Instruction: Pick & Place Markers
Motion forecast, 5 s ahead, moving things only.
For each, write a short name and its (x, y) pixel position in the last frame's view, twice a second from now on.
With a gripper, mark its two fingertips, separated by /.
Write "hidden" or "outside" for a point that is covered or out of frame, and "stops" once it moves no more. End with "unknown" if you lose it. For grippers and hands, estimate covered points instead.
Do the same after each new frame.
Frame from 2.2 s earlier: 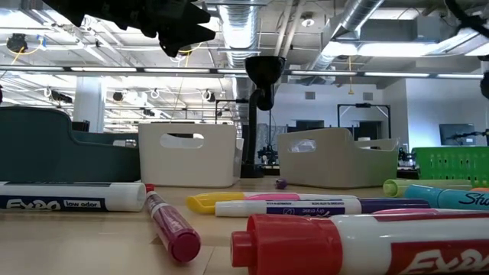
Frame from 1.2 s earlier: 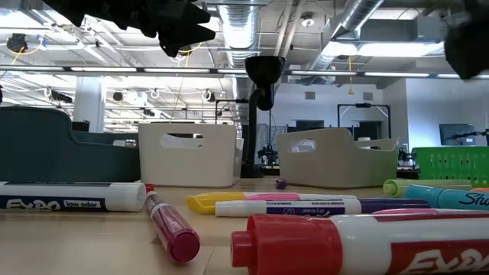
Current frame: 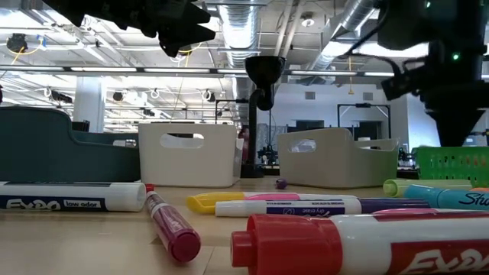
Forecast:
robot's right gripper: (449, 160)/(449, 159) (466, 174)/(463, 169) (403, 108)/(404, 110) (293, 111)/(298, 118) (287, 154)/(294, 153) (274, 170)/(284, 169) (290, 175)/(297, 172) (316, 172)/(319, 167) (281, 171)/(290, 168) (273, 179)/(284, 177) (275, 186)/(280, 185)

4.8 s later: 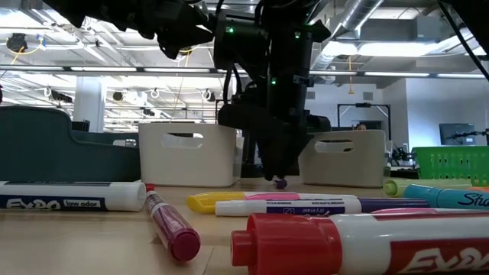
purple-capped marker: (280, 183) (274, 183) (291, 183) (295, 183) (296, 183) (296, 184) (297, 175) (309, 121) (354, 62) (400, 91) hidden
white plastic bin: (190, 155) (191, 155) (190, 147) (193, 144) (202, 144) (203, 152) stops
robot's left gripper: (213, 35)/(206, 20) (207, 54)/(201, 46) (202, 68)/(200, 66) (199, 51)/(197, 47) (198, 49)/(196, 44) (198, 49)/(195, 44) (198, 49)/(195, 44) (197, 50)/(196, 44) (198, 48)/(196, 42) stops
robot's right gripper: (271, 181)/(280, 179) (267, 180)/(273, 179) (284, 182)/(292, 179) (285, 185)/(293, 181) (289, 184)/(295, 181) (293, 179)/(297, 176) (294, 191)/(294, 190) (309, 118)/(309, 118) (352, 50)/(352, 51) (410, 113)/(411, 114) (462, 143)/(463, 142)

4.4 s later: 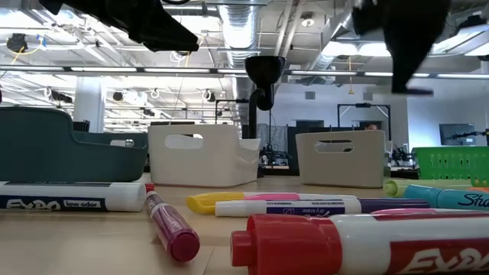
robot's left gripper: (198, 47)/(197, 41) (199, 46)/(197, 39) (199, 45)/(198, 39) (199, 45)/(198, 38) (201, 39)/(200, 32) (200, 32)/(197, 12) outside (106, 32)/outside outside outside outside
robot's right gripper: (395, 97)/(395, 98) (458, 140)/(459, 140) (466, 155)/(467, 154) (453, 164)/(455, 164) (363, 74)/(366, 76) (306, 68)/(308, 70) (295, 103)/(297, 104) (290, 100)/(292, 101) (266, 78)/(267, 78) (262, 75)/(263, 76) (262, 77)/(263, 78)

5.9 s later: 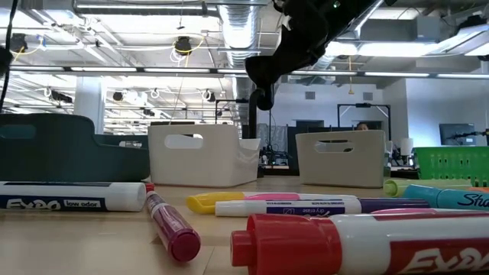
orange-capped marker: hidden hidden hidden hidden hidden hidden (112, 85) (140, 77) (169, 70) (180, 67) (185, 81)
dark teal plastic bin: (74, 150) (74, 150) (74, 150) (74, 150) (74, 150) (78, 150) (85, 150) stops
robot's left gripper: outside outside outside outside outside (26, 146)/(29, 144) (124, 83)/(125, 79) (174, 66)/(175, 63) (189, 63)/(189, 61) stops
robot's right gripper: (262, 77)/(263, 78) (261, 76)/(262, 78) (261, 76)/(262, 78) (261, 76)/(262, 78) (261, 76)/(262, 78) (260, 75)/(262, 77) (235, 64)/(235, 69) (190, 46)/(194, 61) (188, 39)/(190, 51) (189, 44)/(189, 46) (194, 57)/(194, 59)

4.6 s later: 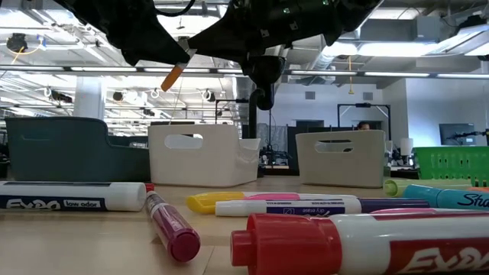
orange-capped marker: (180, 67) (186, 85) (247, 89) (357, 100) (426, 107) hidden hidden hidden hidden hidden hidden
white plastic bin: (204, 155) (204, 155) (216, 157) stops
robot's left gripper: (189, 63)/(189, 60) (189, 64)/(189, 60) (189, 65)/(189, 59) (189, 65)/(190, 58) (190, 63)/(190, 57) (190, 63)/(191, 56) (190, 62)/(191, 56) (190, 62)/(191, 56) (185, 58)/(181, 46) (157, 46)/(143, 24) (131, 125)/(110, 113)
robot's right gripper: (189, 44)/(189, 46) (196, 64)/(197, 65) (250, 65)/(251, 66) (366, 81)/(366, 82) (415, 93)/(416, 92) (437, 137)/(438, 137) (441, 149)/(443, 148) (441, 150)/(444, 148) (427, 114)/(433, 112) (380, 85)/(388, 88) (303, 30)/(307, 41)

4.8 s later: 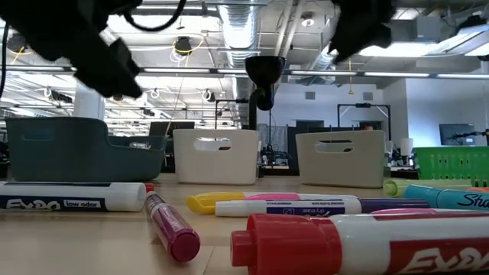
thin red marker: (89, 187) (89, 187) (89, 187) (89, 187) (90, 187) (96, 182) (107, 168) (140, 119) (178, 61) (201, 27) (200, 26)
robot's left gripper: (142, 91)/(125, 73) (144, 150)/(130, 146) (161, 93)/(150, 76) (165, 120)/(156, 109) (136, 189)/(123, 188) (143, 192)/(138, 191) (153, 183)/(151, 183) (212, 25)/(212, 23) outside stops
robot's right gripper: (326, 53)/(331, 62) (298, 24)/(302, 35) (291, 53)/(296, 61) (290, 53)/(294, 60) (290, 51)/(292, 58) (285, 52)/(288, 58) (280, 48)/(283, 54) (275, 33)/(276, 38) (246, 35)/(245, 40) (205, 11)/(205, 20) (204, 6)/(204, 9)

